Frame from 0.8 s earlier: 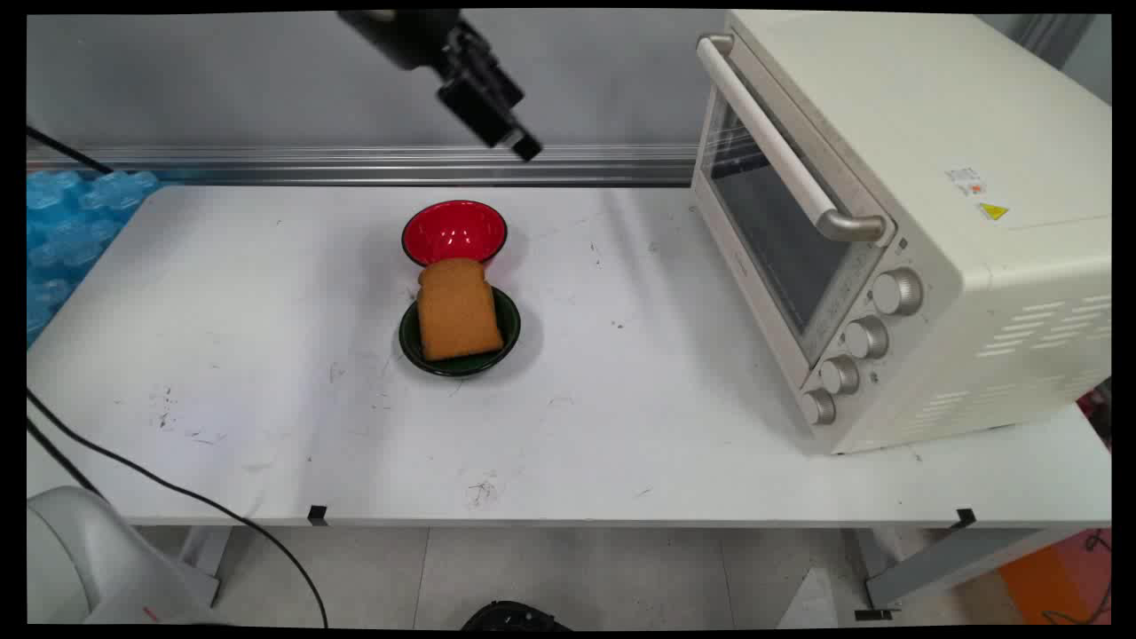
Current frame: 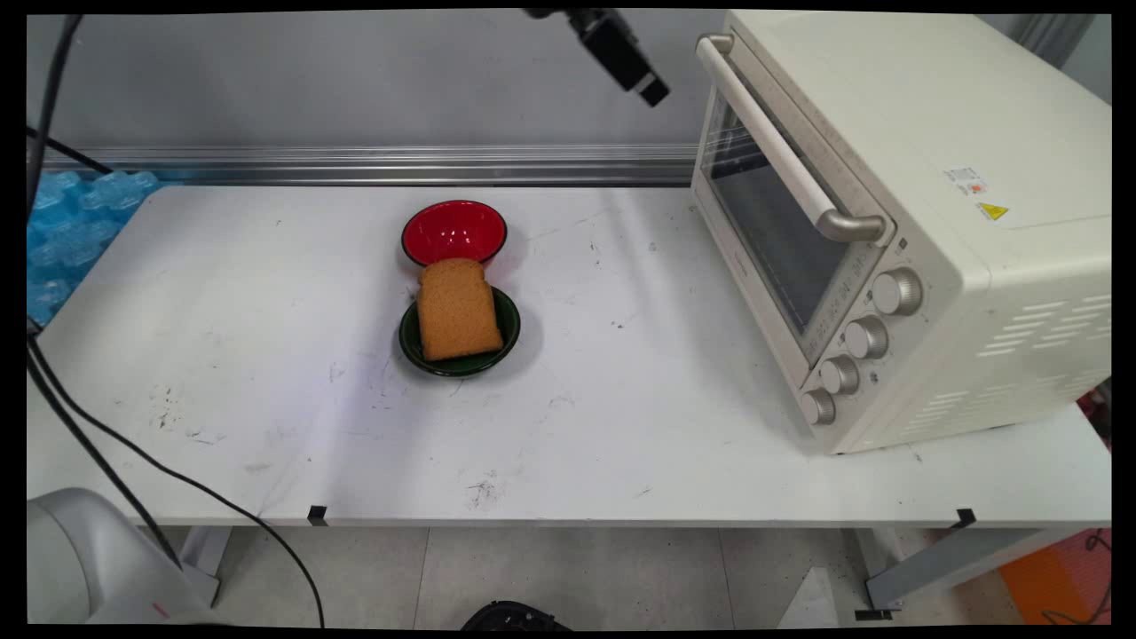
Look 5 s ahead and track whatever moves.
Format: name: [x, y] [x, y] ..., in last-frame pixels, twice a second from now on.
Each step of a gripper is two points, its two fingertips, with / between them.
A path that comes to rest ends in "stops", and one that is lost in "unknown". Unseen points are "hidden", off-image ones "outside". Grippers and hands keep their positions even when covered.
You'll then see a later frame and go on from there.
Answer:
glass oven door with handle: [783, 209] [783, 209] [783, 209] [783, 209] [783, 209] [780, 209] [776, 209] [764, 212] [748, 216] [734, 221] [722, 227]
black robot gripper: [659, 99]/[653, 92] [713, 89]/[708, 82] [755, 94]/[750, 86] [775, 100]/[769, 92] [781, 109]/[776, 100] [780, 117]/[774, 108] [774, 124]/[769, 115] [754, 148]/[749, 139] [720, 162]/[715, 153] [694, 177]/[689, 168] [678, 188]/[673, 179]

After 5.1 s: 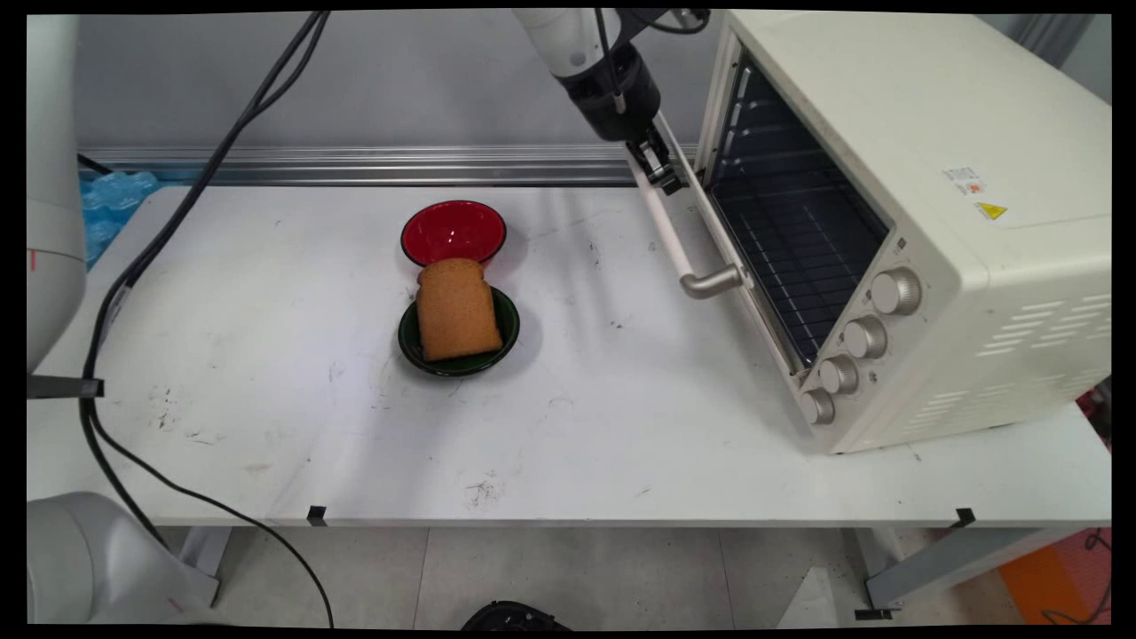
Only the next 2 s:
glass oven door with handle: [721, 227] [709, 235] [696, 245] [685, 256] [678, 264]
black robot gripper: [676, 190]/[671, 181] [652, 207]/[647, 199] [630, 224]/[625, 215] [608, 242]/[602, 233] [593, 249]/[588, 240]

